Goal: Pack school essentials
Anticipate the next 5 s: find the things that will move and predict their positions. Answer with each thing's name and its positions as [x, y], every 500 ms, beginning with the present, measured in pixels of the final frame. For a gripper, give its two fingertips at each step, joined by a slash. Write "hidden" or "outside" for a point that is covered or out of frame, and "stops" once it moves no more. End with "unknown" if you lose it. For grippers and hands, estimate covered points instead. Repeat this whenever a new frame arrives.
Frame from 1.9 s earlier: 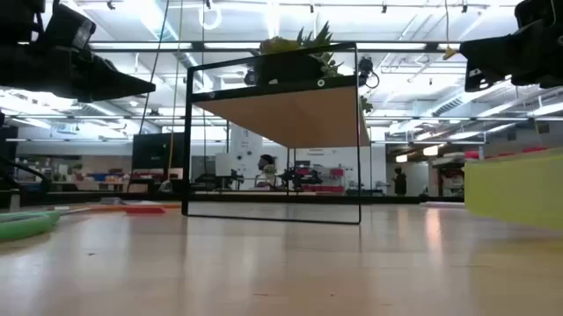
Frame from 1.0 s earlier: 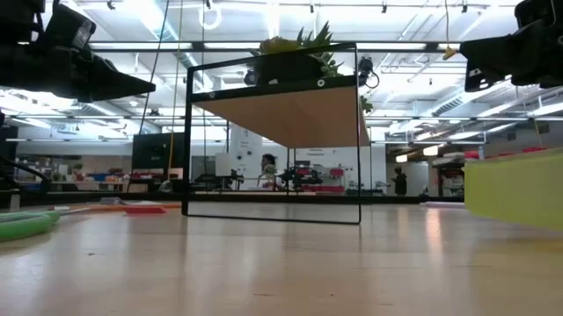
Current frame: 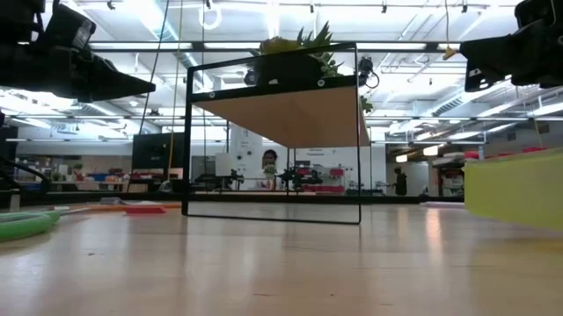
robot's left gripper: [155, 90]/[154, 90] [154, 90]/[154, 86] [150, 72]/[150, 67] [124, 78]/[121, 63] [118, 137]/[120, 127] [150, 150]/[152, 144] [153, 152]/[157, 146] [160, 158]/[166, 151] [156, 188]/[154, 186] [166, 194]/[162, 191] [164, 212]/[157, 213]

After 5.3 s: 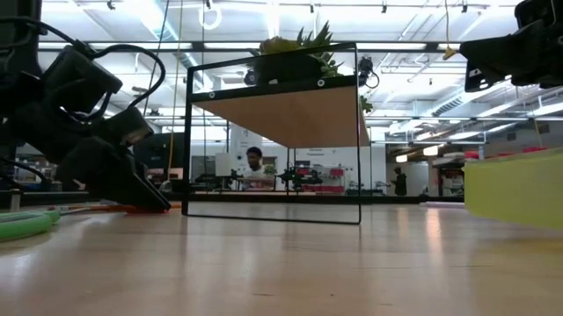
red eraser: [144, 210] [144, 210] [129, 194] [114, 177] [110, 142] [121, 78] hidden hidden hidden hidden [545, 121]
robot's left gripper: [162, 219]/[156, 220] [159, 220]/[157, 221] [161, 209]/[158, 207] [146, 200]/[139, 193] [134, 148]/[118, 133] [157, 98]/[139, 76] outside outside outside outside outside

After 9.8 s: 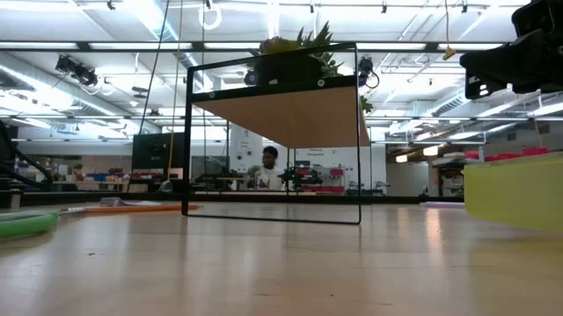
crayon box: hidden hidden hidden hidden hidden [40, 77] [146, 51] [257, 30] [336, 21] [415, 12] [496, 25]
robot's left gripper: outside outside outside outside outside [3, 112]/outside [204, 53]/[115, 47] outside outside outside outside

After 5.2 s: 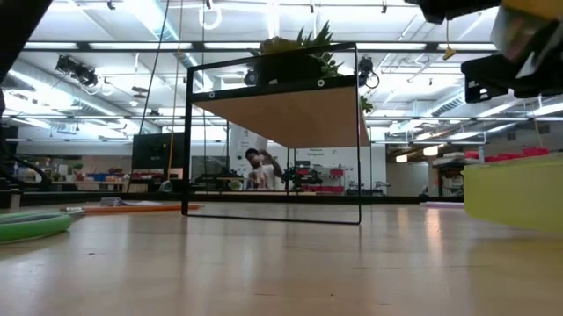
crayon box: [528, 31] [545, 26] [552, 34] hidden hidden hidden hidden hidden hidden hidden hidden
yellow-green plastic pencil box: [519, 192] [519, 192] [519, 192] [519, 193] [518, 193] [518, 194] [518, 194] [518, 194] [518, 194] [516, 198] [512, 203]
robot's right gripper: [461, 69]/[461, 69] [461, 69]/[461, 69] [456, 57]/[456, 57] outside outside outside outside outside outside outside outside

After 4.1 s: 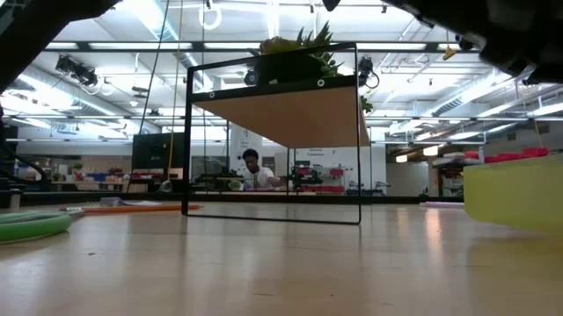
yellow-green plastic pencil box: [518, 194] [515, 199] [512, 205] [508, 210] stops
robot's left gripper: outside outside outside outside outside/[552, 21] [408, 6]/outside outside outside outside outside [143, 22]/[141, 19]

